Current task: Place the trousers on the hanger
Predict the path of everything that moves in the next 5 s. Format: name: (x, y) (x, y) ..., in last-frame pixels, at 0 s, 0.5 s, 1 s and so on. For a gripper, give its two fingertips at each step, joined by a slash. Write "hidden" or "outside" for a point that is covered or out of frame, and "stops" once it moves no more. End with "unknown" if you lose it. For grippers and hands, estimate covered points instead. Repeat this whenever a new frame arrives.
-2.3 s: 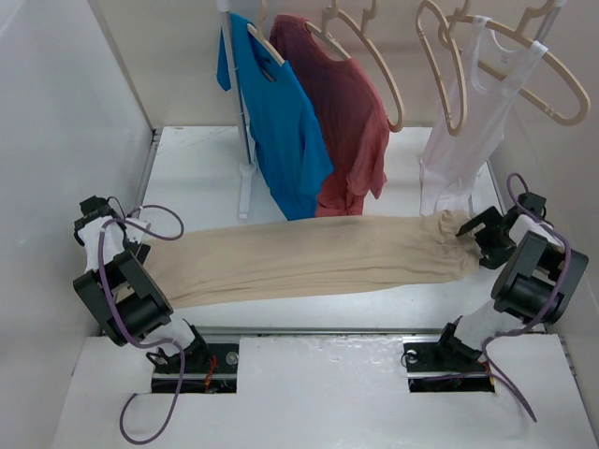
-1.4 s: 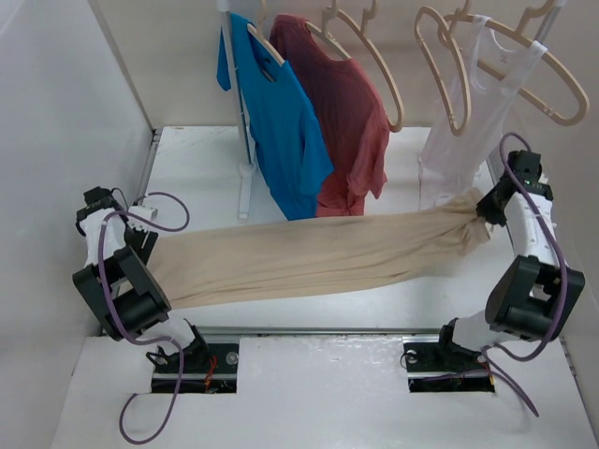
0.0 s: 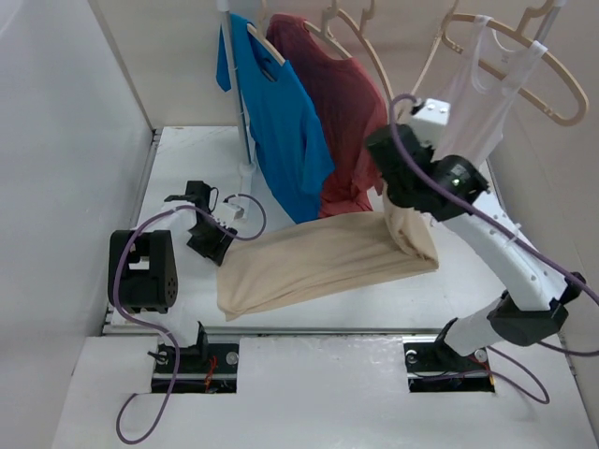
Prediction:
beige trousers: (332, 258) (312, 262) (307, 264) (307, 264) (307, 264) (307, 264) (307, 264) (312, 263) (326, 262) stops
beige plastic hanger: (426, 65) (442, 65) (440, 65) (448, 65) (451, 62) (445, 63) (446, 62) (447, 63) stops
robot's left gripper: (208, 256)/(221, 264) (205, 255)/(217, 261) (194, 254)/(207, 259) (168, 246)/(185, 248) (196, 210)/(214, 221) (239, 253)/(251, 275) (246, 275)/(247, 278) (236, 280)/(236, 283) (246, 278)/(244, 297) (237, 245)/(251, 274) (240, 239)/(256, 253)
robot's right gripper: (401, 158)/(405, 159) (274, 205)/(276, 204) (251, 227)/(253, 226) (227, 274)/(246, 251) (243, 274)/(259, 248) (354, 247)/(382, 248) (365, 224)/(391, 230) (378, 226)/(378, 226) (396, 231)/(407, 240) (398, 241)/(422, 257) (395, 268)/(418, 286)

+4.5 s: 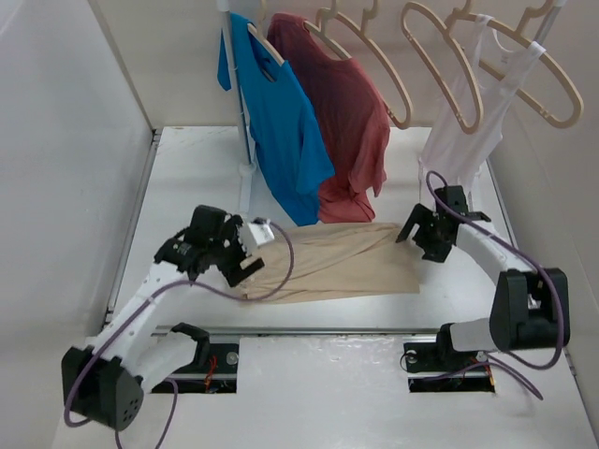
robot's left gripper: (237, 245)/(251, 274) (240, 239)/(256, 253) (236, 234)/(239, 235) (229, 229)/(244, 241) (256, 256)/(261, 279) (253, 283)/(253, 287) (253, 272)/(257, 292) (243, 220)/(262, 237) (245, 220)/(265, 237) (239, 218)/(259, 233) (234, 216)/(255, 231)
robot's right gripper: (398, 241)/(422, 257) (395, 268)/(418, 286) (407, 286)/(407, 286) (400, 264)/(420, 280) (387, 239)/(411, 249) (399, 235)/(401, 237) (403, 216)/(429, 229) (465, 152)/(496, 171) (458, 44)/(496, 57) (433, 55)/(462, 69) (439, 74)/(442, 75)

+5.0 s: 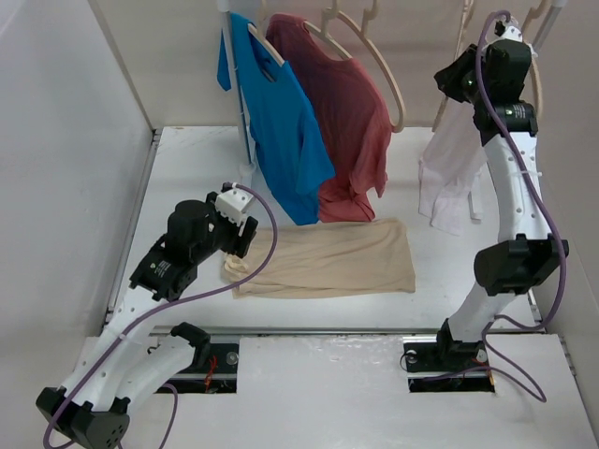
beige plastic hanger: (454, 64) (456, 67) (442, 117) (417, 210) (376, 258) (350, 267) (342, 267) (339, 267) (343, 265) (328, 261) (327, 262)
robot's left gripper: (234, 216)/(255, 231) (235, 217)/(256, 232) (245, 213)/(265, 229) (270, 214)/(286, 230) (289, 223)/(304, 242) (294, 209)/(314, 226) (310, 223)/(328, 235) (298, 237)/(315, 246) (306, 240)/(308, 241) (291, 236)/(294, 236) (289, 239)/(292, 238)
robot's right gripper: (438, 74)/(441, 75) (444, 74)/(448, 75) (421, 149)/(422, 149) (406, 243)/(407, 244) (371, 286)/(372, 286) (340, 296)/(341, 296) (330, 297)/(331, 296) (330, 297)/(332, 296) (321, 300)/(350, 294) (354, 243)/(383, 249) (390, 258)/(418, 272)

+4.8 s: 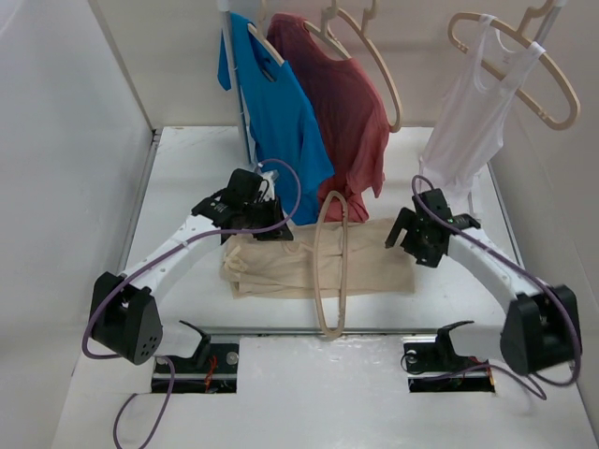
beige trousers: (321, 259) (316, 259) (293, 261) stops
robot's left gripper: (290, 237)/(292, 237) (288, 240)/(291, 240) (288, 240)/(291, 240) (288, 241)/(291, 240) (286, 240)/(289, 240) (287, 238)/(289, 238) (297, 233)/(300, 233) (298, 233)/(301, 233) (300, 227)/(303, 227) stops
robot's right gripper: (387, 246)/(415, 261) (395, 261)/(402, 264) (331, 240)/(331, 240) (320, 261)/(320, 261) (317, 243)/(338, 241) (321, 241)/(321, 241) (312, 236)/(321, 236) (334, 250)/(334, 250) (312, 278)/(312, 278) (315, 272)/(332, 272) (304, 266)/(326, 267)

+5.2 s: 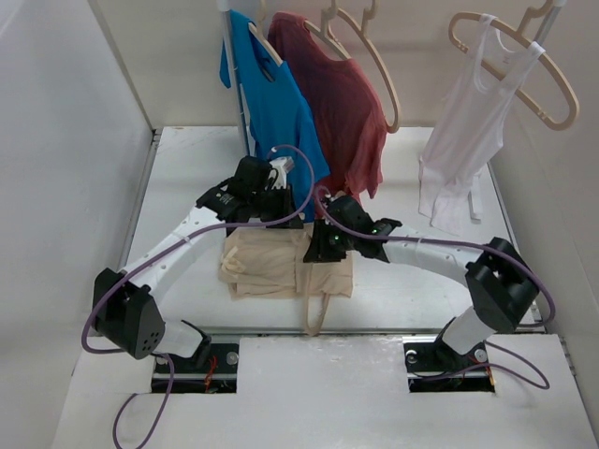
beige trousers: (289, 261) (293, 260) (293, 260) (293, 260) (294, 259) (295, 260) (297, 262) (307, 261) (339, 249) (375, 235) (416, 207)
beige plastic hanger: (320, 259) (345, 256) (353, 256) (354, 256) (355, 255) (359, 257) (365, 261) (375, 264) (394, 245) (415, 221) (441, 187)
robot's left gripper: (301, 226)/(304, 226) (296, 216)/(313, 222) (301, 258)/(318, 263) (308, 258)/(324, 263) (309, 259)/(324, 264) (316, 253)/(319, 254) (319, 252)/(321, 253) (305, 224)/(306, 225) (283, 223)/(284, 225) (292, 244)/(304, 258) (290, 239)/(302, 252)
robot's right gripper: (304, 260)/(310, 260) (338, 254)/(340, 255) (347, 255)/(348, 257) (349, 255)/(350, 256) (350, 256)/(351, 258) (350, 257)/(352, 258) (361, 259)/(362, 261) (382, 262)/(383, 263) (399, 260)/(400, 261) (408, 239)/(410, 240) (447, 171)/(449, 172)

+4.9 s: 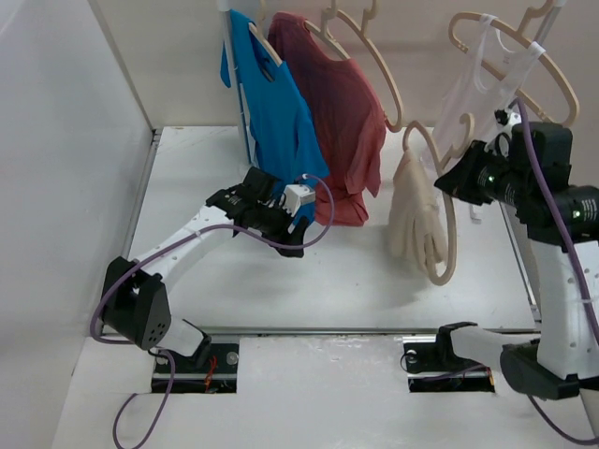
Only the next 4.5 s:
beige trousers: (416, 213) (417, 189) (428, 135) (424, 97) (417, 87) (412, 102) (413, 114) (412, 107) stops
beige plastic hanger: (435, 197) (452, 162) (451, 106) (447, 63) (436, 58) (433, 66) (437, 72) stops
robot's left gripper: (291, 241)/(303, 254) (284, 234)/(298, 247) (268, 223)/(284, 234) (251, 216)/(268, 223) (247, 211)/(264, 216) (246, 208)/(263, 214) (226, 199)/(246, 204) (206, 206)/(228, 208) (205, 207)/(227, 209) unknown
robot's right gripper: (438, 181)/(440, 182) (458, 139)/(460, 139) (457, 83)/(459, 83) (452, 42)/(454, 42) (440, 34)/(442, 34) (438, 43)/(470, 45) (456, 86)/(497, 95) (456, 223)/(469, 250) (457, 228)/(465, 258) unknown

